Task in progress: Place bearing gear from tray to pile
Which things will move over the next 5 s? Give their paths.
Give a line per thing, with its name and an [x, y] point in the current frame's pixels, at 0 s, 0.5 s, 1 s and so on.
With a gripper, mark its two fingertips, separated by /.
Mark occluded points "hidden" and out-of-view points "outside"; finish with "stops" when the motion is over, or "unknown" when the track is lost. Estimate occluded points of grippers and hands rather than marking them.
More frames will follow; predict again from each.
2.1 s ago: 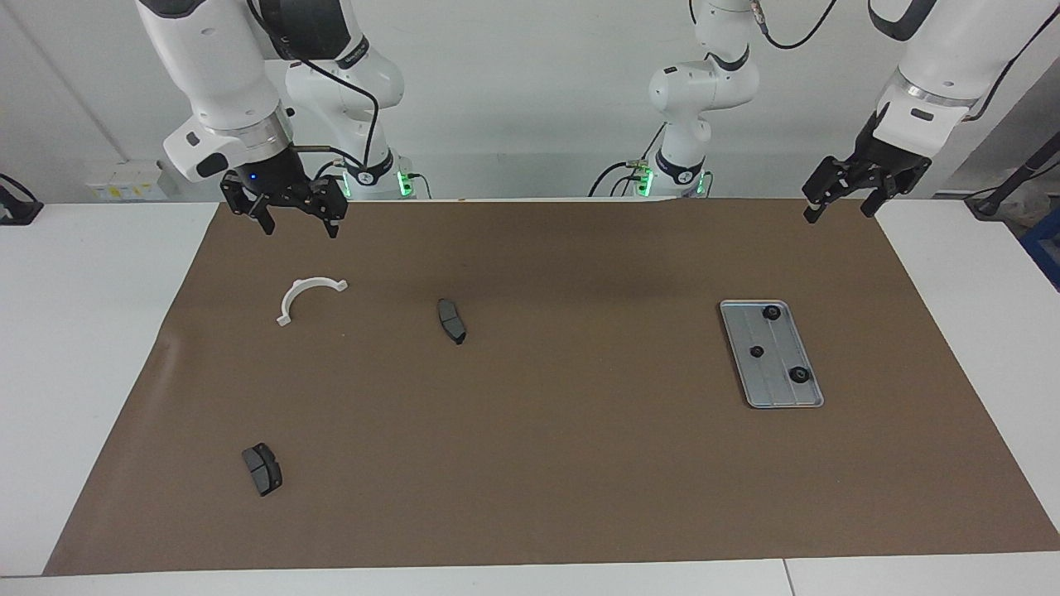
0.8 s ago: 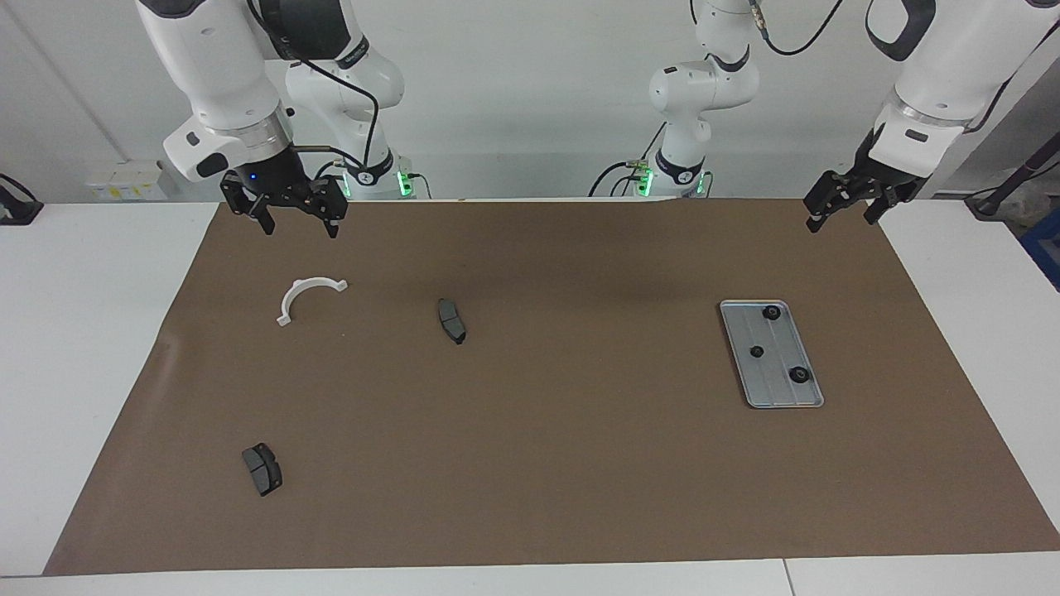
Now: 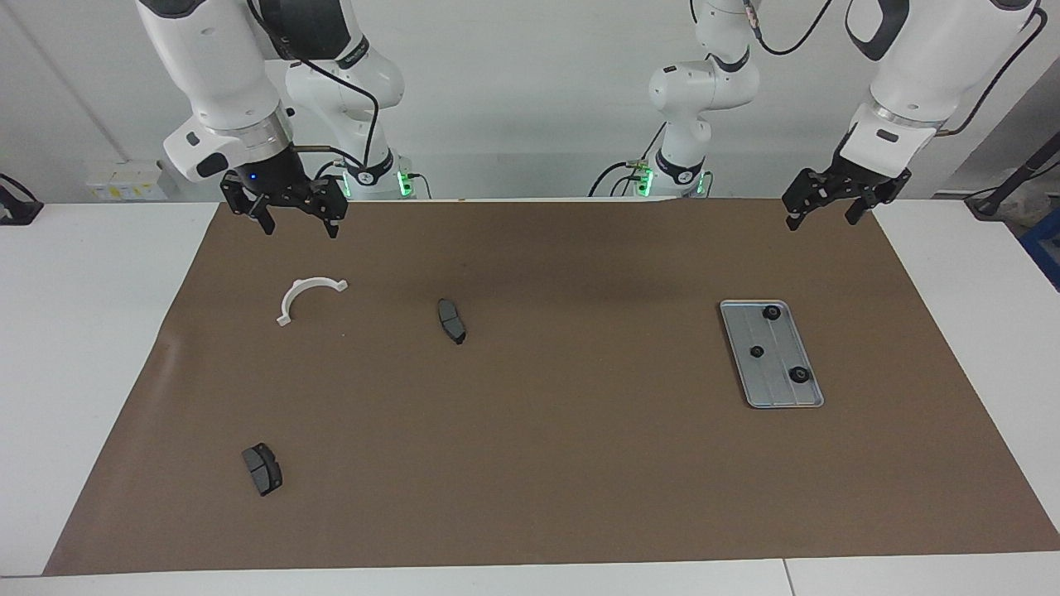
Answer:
robot's left gripper: [794, 225]/[849, 219] [770, 222]/[826, 219] [768, 226]/[825, 223] [764, 263]/[818, 259] [771, 326]/[822, 324] [773, 352]/[819, 348] [768, 356]/[803, 352] [758, 359]/[789, 355] [749, 354]/[775, 351] [748, 353]/[770, 350] [750, 353]/[765, 351]

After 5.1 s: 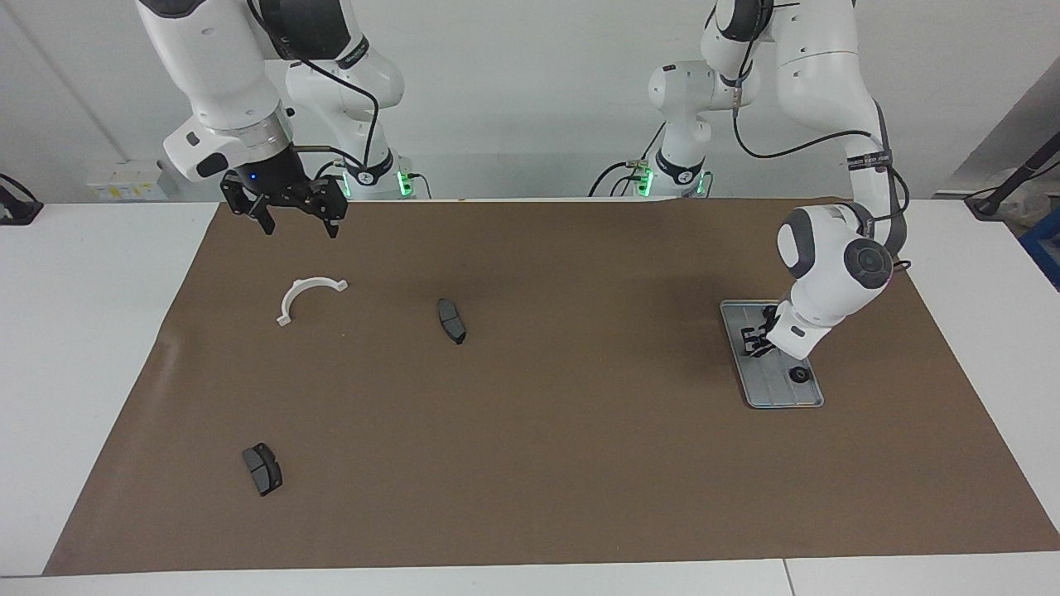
small black bearing gear: [757, 351] [757, 351] [757, 351] [689, 347] [606, 335] [549, 328] [552, 341] stops
robot's left gripper: [750, 353]/[765, 351] [751, 353]/[762, 351] [753, 356]/[764, 354] [707, 359]/[719, 357] [586, 331]/[597, 328] [547, 330]/[559, 327] [535, 332]/[567, 325] [600, 359]/[625, 350] [700, 358]/[726, 355] [773, 361]/[799, 360] [796, 380]/[820, 374]
robot's right gripper: [272, 230]/[331, 233] [272, 230]/[331, 233] [272, 230]/[331, 233] [276, 229]/[335, 232] [274, 231]/[333, 234] [272, 240]/[331, 243] [295, 256]/[353, 258] [370, 284]/[424, 286] [466, 319]/[515, 322] [501, 325]/[547, 330] [527, 333]/[569, 338]

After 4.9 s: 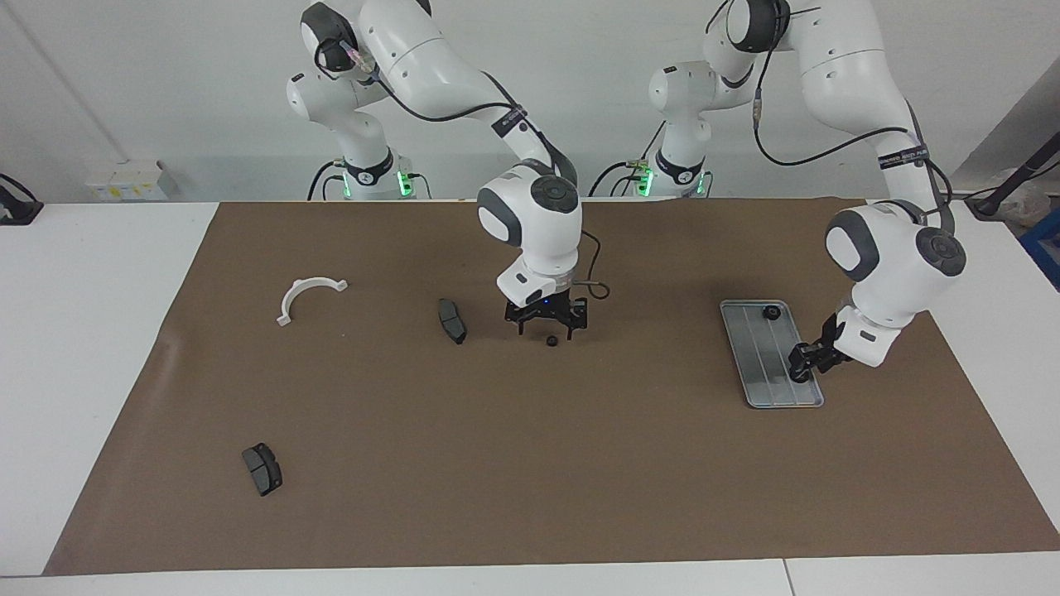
small black bearing gear: [552, 341] [552, 341] [552, 341] [552, 341] [501, 349] [428, 349] [346, 354] [319, 373] [327, 400] stops
black bearing gear: [800, 374] [800, 374] [800, 374] [790, 377] [789, 379] [786, 377] [757, 371] [647, 357] [583, 342] stops
robot's left gripper: [796, 375]/[821, 370] [791, 381]/[814, 375] [787, 382]/[810, 375] [777, 384]/[797, 377] [781, 382]/[795, 378] [781, 382]/[794, 377] [758, 376]/[772, 370] [640, 361]/[653, 352] [578, 346]/[591, 338] [573, 354]/[602, 334] [641, 367]/[670, 352]
robot's right gripper: [523, 333]/[567, 338] [532, 338]/[567, 342] [537, 343]/[564, 345] [544, 346]/[555, 347] [506, 358]/[518, 359] [420, 349]/[432, 350] [334, 356]/[347, 355] [315, 375]/[328, 374] [320, 404]/[332, 402] [313, 412]/[342, 408] [344, 394]/[393, 391]

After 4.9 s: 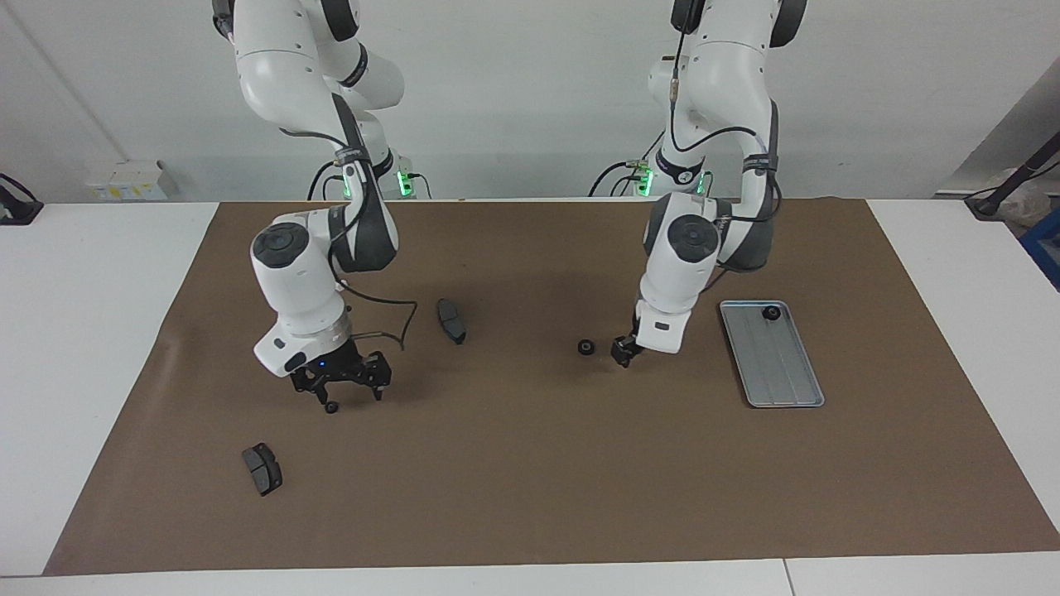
black bearing gear: [586, 348] [586, 348] [586, 348] [586, 348] [586, 348] [586, 348] [580, 349] [559, 356] [507, 349] [433, 328] [400, 319]
black bearing gear: [772, 311] hidden [772, 311] [772, 311] [772, 311] [772, 311] [771, 311] [770, 311] [766, 313] [756, 316] [709, 319]
robot's left gripper: [627, 366]/[656, 350] [720, 360]/[751, 354] [760, 345]/[792, 346] [756, 324]/[787, 326] [765, 317]/[793, 317] [757, 319]/[784, 315] [758, 318]/[781, 314] [759, 318]/[777, 315] [758, 318]/[772, 316] [752, 320]/[766, 318] [709, 327]/[725, 323]
robot's right gripper: [330, 399]/[380, 395] [446, 359]/[494, 361] [521, 345]/[566, 352] [548, 342]/[591, 354] [564, 332]/[606, 342] [572, 345]/[597, 350] [574, 350]/[595, 355] [565, 356]/[581, 360] [494, 357]/[510, 361] [418, 330]/[435, 332] [382, 323]/[399, 322]

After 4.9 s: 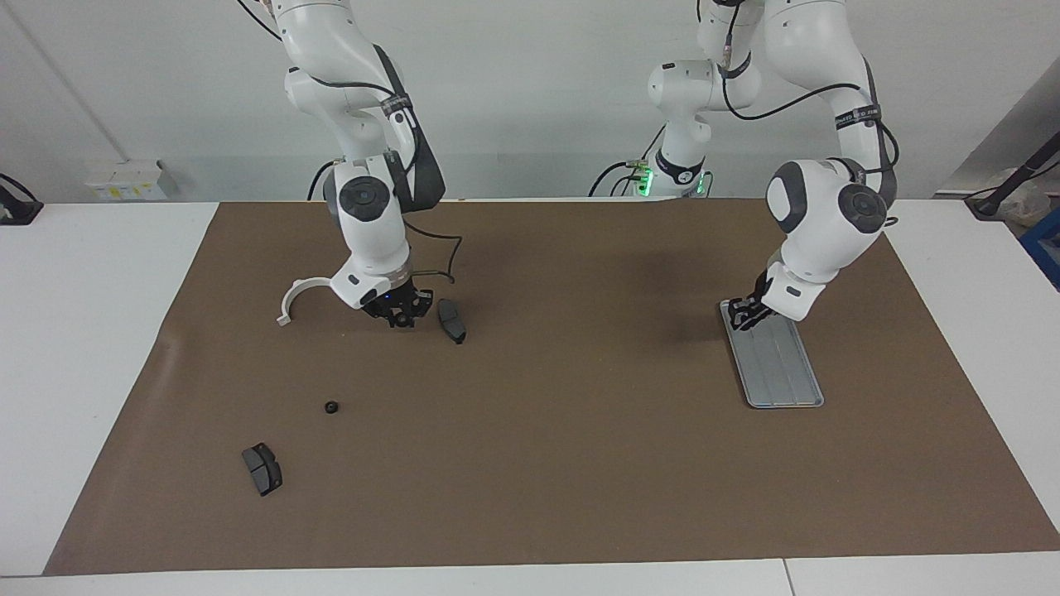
black bearing gear: [742, 321] [627, 313] [576, 322] [575, 331] [575, 331] [575, 331] [575, 331] [575, 331] [575, 331] [548, 330] [466, 325]
robot's left gripper: [735, 328]/[750, 325] [614, 314]/[628, 308] [565, 332]/[580, 326] [559, 336]/[584, 326] [630, 316]/[658, 304] [707, 306]/[742, 294] [778, 286]/[823, 271] [794, 249]/[844, 236] [784, 251]/[833, 239] stops
robot's right gripper: [393, 325]/[410, 324] [379, 318]/[395, 316] [378, 317]/[416, 313] [411, 318]/[456, 316] [477, 325]/[524, 328] [540, 339]/[584, 349] [553, 332]/[597, 340] [554, 330]/[593, 337] [565, 334]/[581, 337] [544, 333]/[560, 336] [456, 330]/[473, 331]

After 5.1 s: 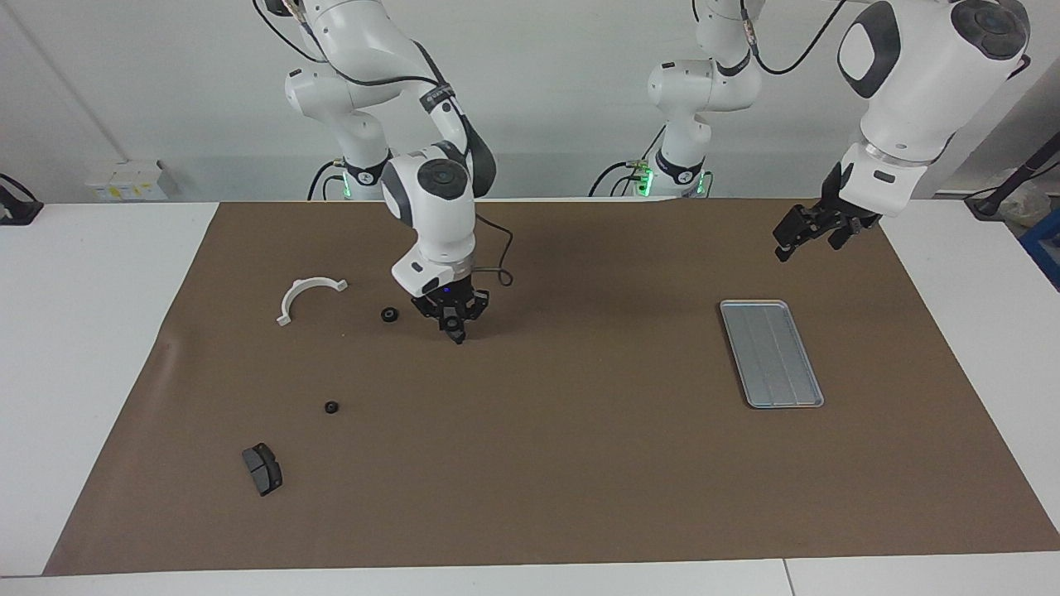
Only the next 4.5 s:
black bearing gear: [454, 324] [374, 321] [315, 329] [300, 334] stops
robot's left gripper: [784, 255]/[833, 244] [786, 256]/[839, 251] [783, 259]/[836, 253] [786, 261]/[839, 255] [777, 266]/[830, 260] stops
robot's right gripper: [445, 328]/[462, 329] [364, 326]/[382, 325] [306, 333]/[324, 331] [289, 338]/[307, 337] [267, 330]/[315, 328] [299, 291]/[351, 294] [288, 240]/[348, 244] stops

